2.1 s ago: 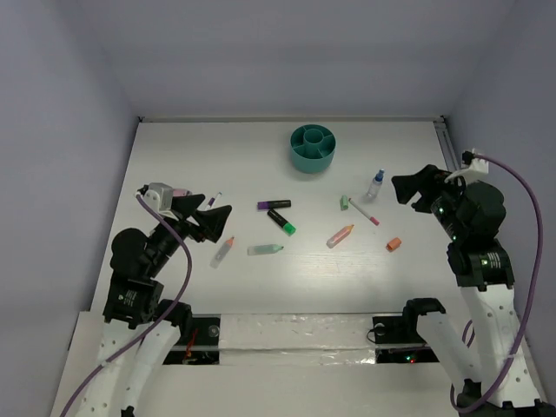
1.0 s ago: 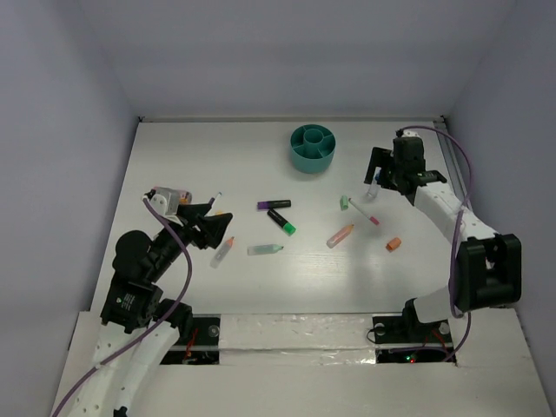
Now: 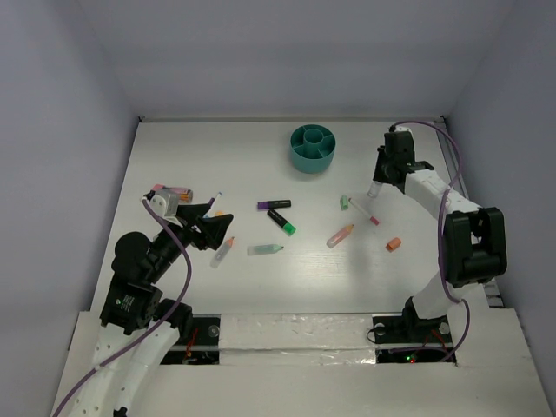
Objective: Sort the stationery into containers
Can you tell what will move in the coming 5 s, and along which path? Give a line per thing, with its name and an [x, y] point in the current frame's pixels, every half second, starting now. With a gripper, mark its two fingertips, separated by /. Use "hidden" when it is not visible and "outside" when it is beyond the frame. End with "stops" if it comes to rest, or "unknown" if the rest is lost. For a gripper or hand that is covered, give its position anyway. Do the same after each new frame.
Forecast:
clear spray bottle with blue cap: [377, 183] [367, 136] [338, 136] [332, 141] [328, 143] [328, 143] hidden hidden hidden [328, 143] hidden
clear tube with pink cap: [173, 193] [173, 193] [173, 193] [173, 193] [173, 193] [173, 193] [173, 193] [172, 194] [188, 151] [246, 175] [257, 182]
robot's left gripper: [211, 204]/[232, 213] [207, 203]/[228, 209] [201, 202]/[222, 205] [193, 202]/[215, 201] [182, 208]/[203, 195] [163, 215]/[178, 192] [166, 201]/[181, 177] [172, 203]/[180, 192] [179, 153]/[190, 145] [253, 190]/[261, 194] [255, 191]/[263, 196]
robot's right gripper: [379, 174]/[384, 175] [369, 127]/[375, 128] [339, 125]/[344, 125] [332, 128]/[337, 128] [320, 134]/[345, 132] [323, 136]/[350, 132] [309, 153]/[334, 147] [307, 153]/[332, 148] [286, 156]/[302, 151] [263, 170]/[269, 163] [254, 177]/[262, 173]

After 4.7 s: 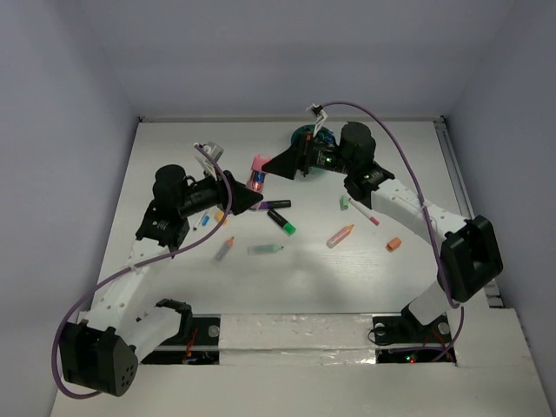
clear tube with pink cap: [256, 182] [258, 183] [259, 183] [280, 141] [305, 119] [315, 120] [314, 132] [312, 140] hidden [314, 138] [314, 138]
robot's left gripper: [253, 189]/[262, 194] [256, 191]/[264, 197] [256, 192]/[266, 201] [240, 188]/[262, 202] [216, 194]/[244, 202] [212, 195]/[242, 201] [212, 195]/[241, 200] [210, 196]/[240, 200] [205, 196]/[233, 198] stops
robot's right gripper: [262, 168]/[270, 162] [252, 178]/[259, 175] [251, 174]/[255, 173] [266, 138]/[273, 137] [306, 99]/[318, 99] [311, 107]/[324, 106] [311, 118]/[323, 117] [310, 116]/[321, 113] [266, 184]/[276, 169] [268, 210]/[278, 192] [263, 211]/[271, 195]

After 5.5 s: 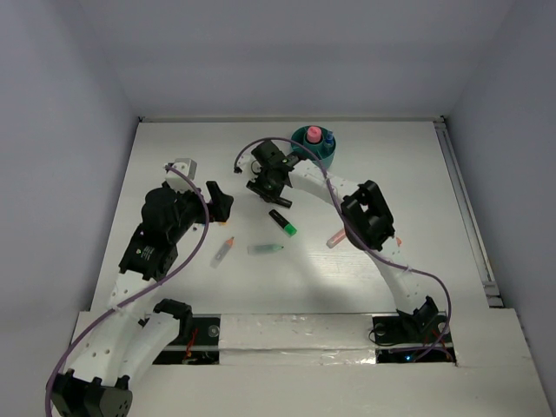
black highlighter with purple cap: [276, 200] hidden hidden hidden hidden hidden hidden [315, 153] stops
black highlighter with green cap: [282, 222] [282, 222] [282, 222] [282, 222] [282, 222] [282, 222] [282, 222] [282, 222] [282, 222] [283, 222] [285, 179]
robot's right gripper: [266, 201]/[269, 195] [267, 181]/[272, 175] [289, 125]/[297, 122] [306, 126]/[314, 124] [309, 131]/[316, 130] [307, 139]/[318, 137] [304, 133]/[326, 129] [276, 210]/[293, 200] [269, 224]/[285, 212] [273, 214]/[279, 210] [277, 176]/[283, 173]

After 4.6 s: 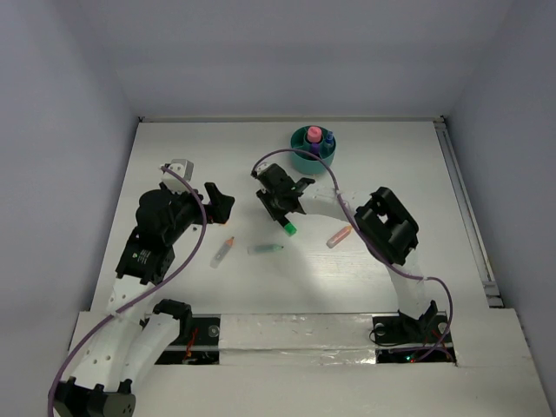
black highlighter with green cap: [283, 222] [286, 169] hidden hidden hidden hidden hidden [307, 150] stops
robot's right gripper: [274, 213]/[279, 209] [281, 153]/[288, 150] [298, 116]/[305, 115] [300, 122]/[307, 121] [302, 127]/[309, 126] [298, 130]/[310, 128] [301, 127]/[316, 125] [343, 185]/[344, 185] [357, 211]/[371, 212] [356, 208]/[371, 208] [335, 155]/[354, 159]

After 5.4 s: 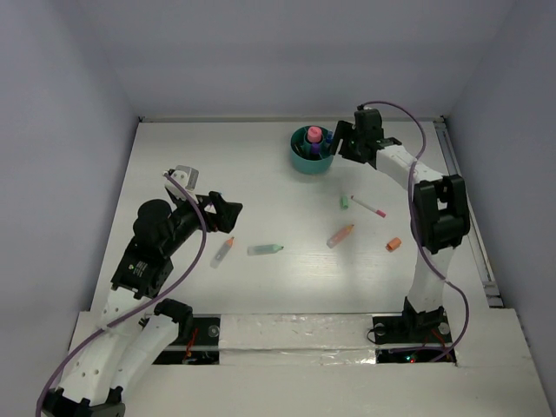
clear spray bottle with blue cap: [328, 143] [327, 139] [327, 134] [327, 135] [327, 135] [327, 133] [326, 131] stops
black highlighter with purple cap: [315, 153] [319, 151] [323, 149] hidden [323, 149] [326, 149] [328, 146] [329, 144] stops
black highlighter with green cap: [307, 150] [309, 153] [311, 155] [311, 155] [311, 155] [315, 156] [320, 155] [322, 153] stops
robot's right gripper: [328, 150]/[346, 156] [332, 142]/[350, 145] [331, 129]/[350, 131] [313, 153]/[334, 154] [320, 155]/[341, 158] [338, 150]/[358, 153] [337, 141]/[357, 144] [336, 137]/[355, 139] [360, 165]/[362, 165] [356, 203]/[378, 202] [362, 194]/[365, 194]

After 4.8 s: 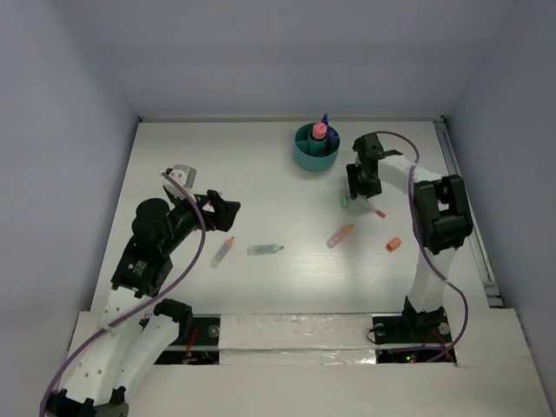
white pen with pink cap: [369, 206] [369, 208] [344, 174] [312, 139] [303, 136] hidden hidden [306, 151] stops
robot's left gripper: [209, 196]/[239, 203] [209, 196]/[239, 203] [209, 196]/[239, 202] [206, 196]/[237, 200] [200, 197]/[231, 197] [192, 204]/[224, 200] [188, 210]/[215, 204] [193, 209]/[202, 207] [198, 210]/[209, 208] [198, 212]/[207, 211] [197, 213]/[212, 211]
robot's right gripper: [356, 198]/[368, 197] [367, 194]/[370, 194] [365, 149]/[368, 149] [300, 116]/[303, 115] [293, 111]/[295, 110] [296, 120]/[298, 119] [290, 122]/[307, 114] [304, 142]/[305, 142] [296, 163]/[296, 163] [293, 165]/[294, 165] [291, 167]/[291, 167]

